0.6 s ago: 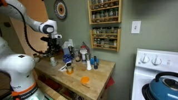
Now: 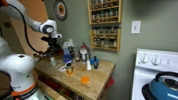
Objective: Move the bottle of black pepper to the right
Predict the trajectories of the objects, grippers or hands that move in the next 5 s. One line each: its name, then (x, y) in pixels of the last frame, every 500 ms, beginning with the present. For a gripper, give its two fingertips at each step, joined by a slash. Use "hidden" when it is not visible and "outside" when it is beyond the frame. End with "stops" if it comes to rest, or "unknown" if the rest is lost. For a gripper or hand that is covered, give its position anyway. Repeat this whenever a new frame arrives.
tall dark pepper grinder: (71, 52) (71, 52) (71, 52) (71, 52) (71, 52) (71, 52) (71, 52) (71, 52) (72, 51) (72, 48) (72, 46)
gripper: (57, 51)/(52, 49) (65, 43)/(60, 42) (71, 44)/(66, 44) (71, 44)/(66, 44) (70, 46)/(65, 47) (73, 46)/(68, 46) (74, 46)/(69, 46) (73, 47)/(68, 47) (72, 48)/(69, 48) (73, 46)/(70, 46) (73, 40)/(70, 40)

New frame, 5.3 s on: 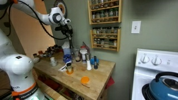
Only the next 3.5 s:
tall dark pepper grinder: (70, 42) (70, 41) (75, 49) (75, 52) (76, 54) (79, 56) (82, 58) (83, 59)
gripper: (72, 37)/(68, 37) (72, 35)/(67, 36) (76, 43)/(71, 44) (76, 45)/(72, 45) (76, 48)/(72, 49) (78, 54)/(75, 54) (83, 55)/(80, 54) (84, 55)/(81, 54)

